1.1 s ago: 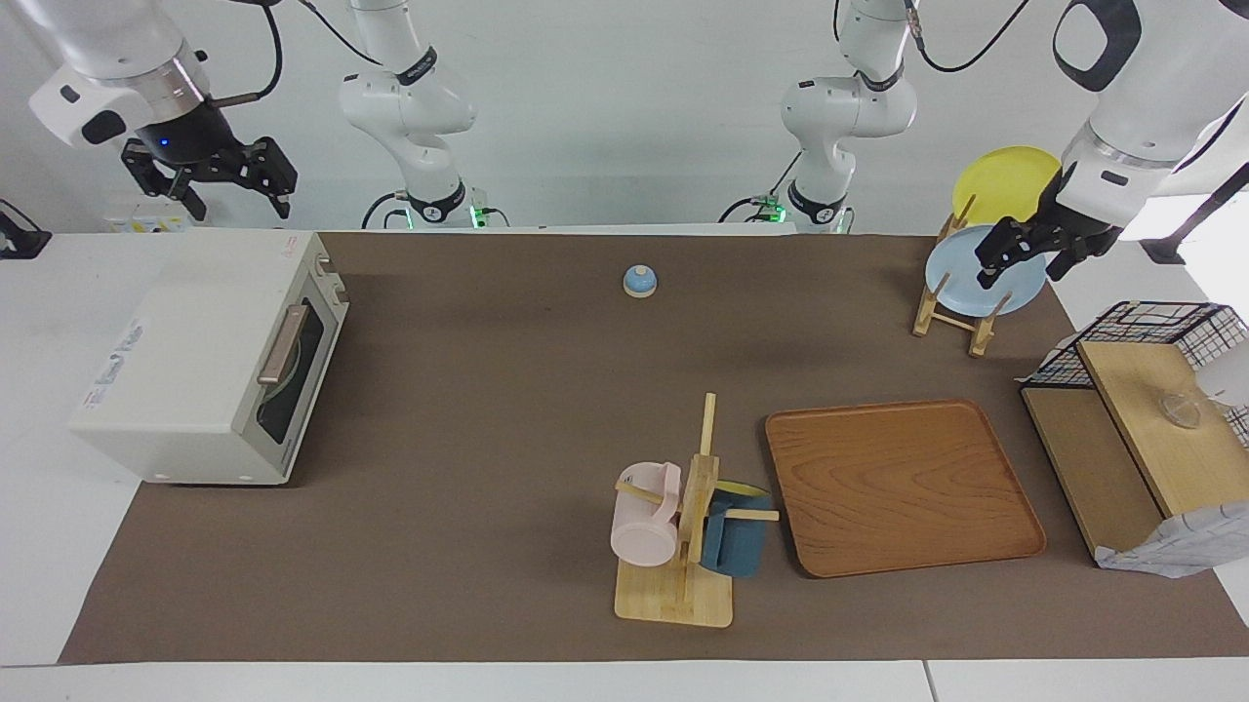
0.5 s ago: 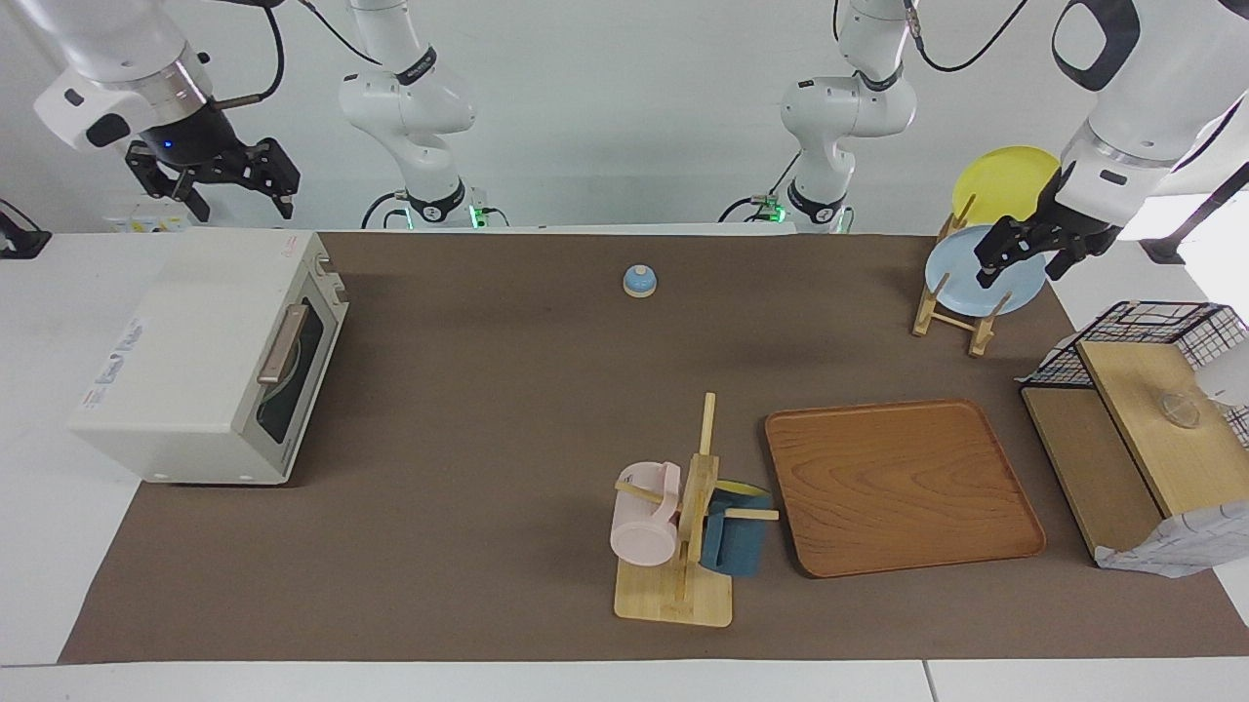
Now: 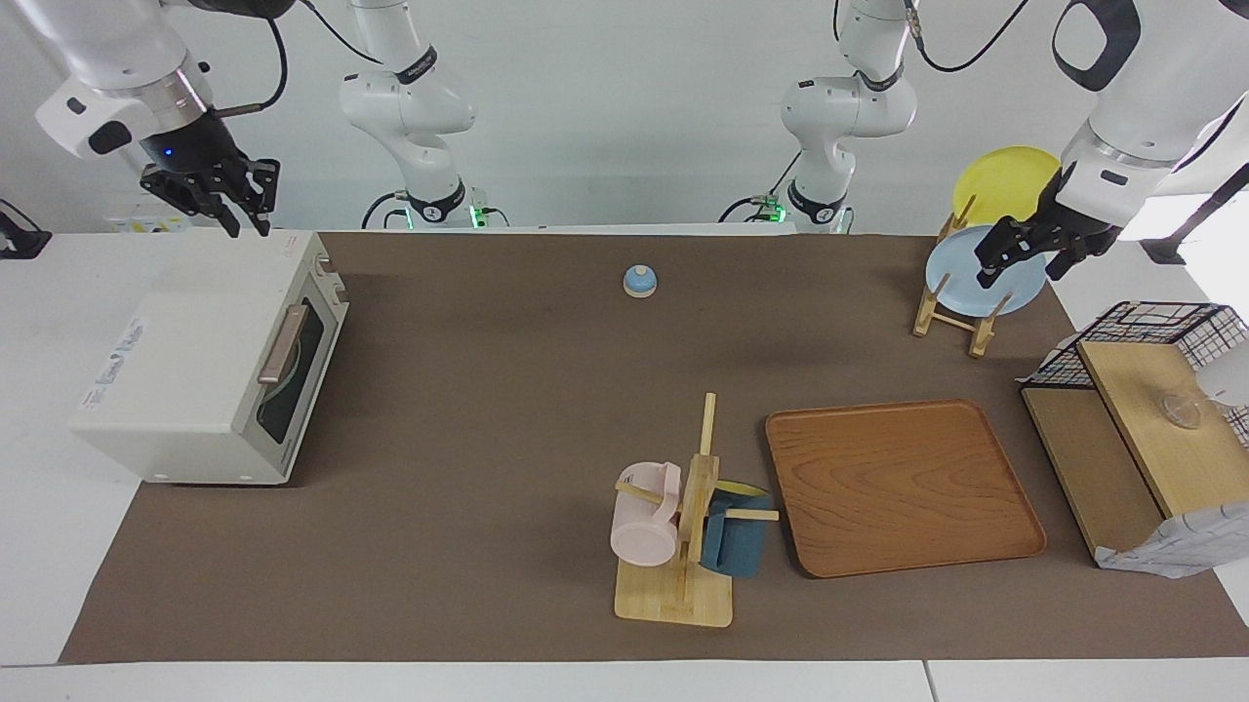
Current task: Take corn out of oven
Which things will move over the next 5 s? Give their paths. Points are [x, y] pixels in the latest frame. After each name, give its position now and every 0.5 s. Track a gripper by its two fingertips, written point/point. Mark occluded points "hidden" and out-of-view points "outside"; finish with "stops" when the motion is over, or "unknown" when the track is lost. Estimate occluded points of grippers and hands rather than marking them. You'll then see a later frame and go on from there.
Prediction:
toaster oven door: [299, 371] [299, 371] [299, 371] [305, 371] [337, 384] [357, 398] stops
light green plate: hidden hidden hidden hidden [284, 367] [289, 368] [291, 369] [294, 369] [295, 370] [293, 372] [374, 379]
yellow corn cob: hidden hidden hidden hidden [275, 364] [292, 366] [295, 367] [296, 367] [296, 368] [295, 370] [374, 376]
robot's right gripper: [233, 230]/[266, 229] [277, 310]/[277, 310] [288, 330]/[289, 330] [306, 339]/[306, 339] [393, 387]/[393, 387] [415, 411]/[415, 411] [438, 420]/[441, 420] [369, 375]/[408, 376] [336, 369]/[374, 373] [345, 373]/[355, 373] [438, 366]/[439, 366]

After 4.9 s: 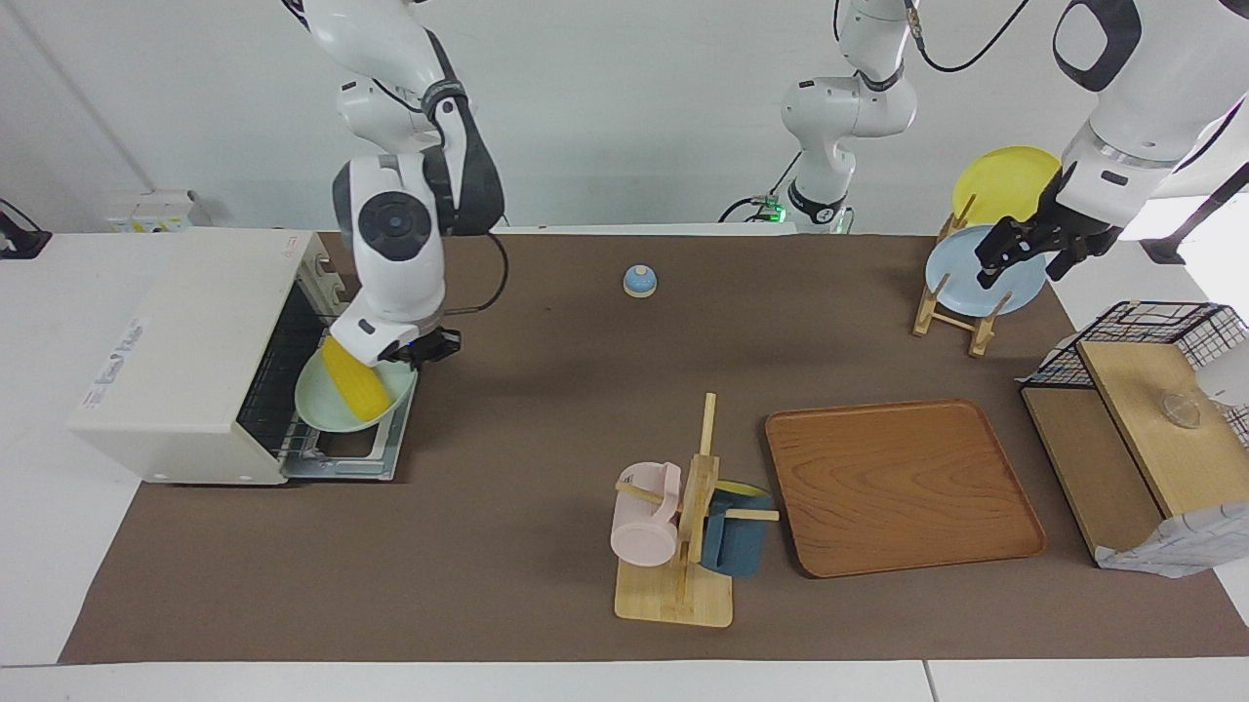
toaster oven door: [359, 400] [359, 400] [359, 400] [359, 400] [359, 400] [355, 397] [334, 383] [305, 371] stops
light green plate: [353, 380] [499, 382] [638, 386] [638, 386] [638, 386] [638, 386] [638, 386] [640, 388] stops
yellow corn cob: [353, 376] [498, 381] [636, 386] [638, 386] [638, 386] [639, 386] [643, 386] [671, 392] [782, 423] [884, 460] [878, 472]
robot's left gripper: [987, 284]/[1052, 277] [987, 284]/[1051, 277] [974, 276]/[1038, 269] [912, 279]/[973, 273] [705, 336]/[756, 323] [639, 385]/[685, 366] [633, 401]/[667, 387] [645, 404]/[671, 392] [783, 446]/[813, 435] [877, 487]/[909, 482] [864, 485]/[920, 477]
robot's right gripper: [414, 367]/[415, 367] [615, 383]/[616, 383] [681, 389]/[694, 392] [541, 389]/[598, 401] [431, 401]/[453, 403] [416, 400]/[416, 400] [378, 369]/[379, 369] [303, 342]/[310, 342] [268, 320]/[313, 315] [192, 210]/[269, 205] [217, 220]/[293, 218]

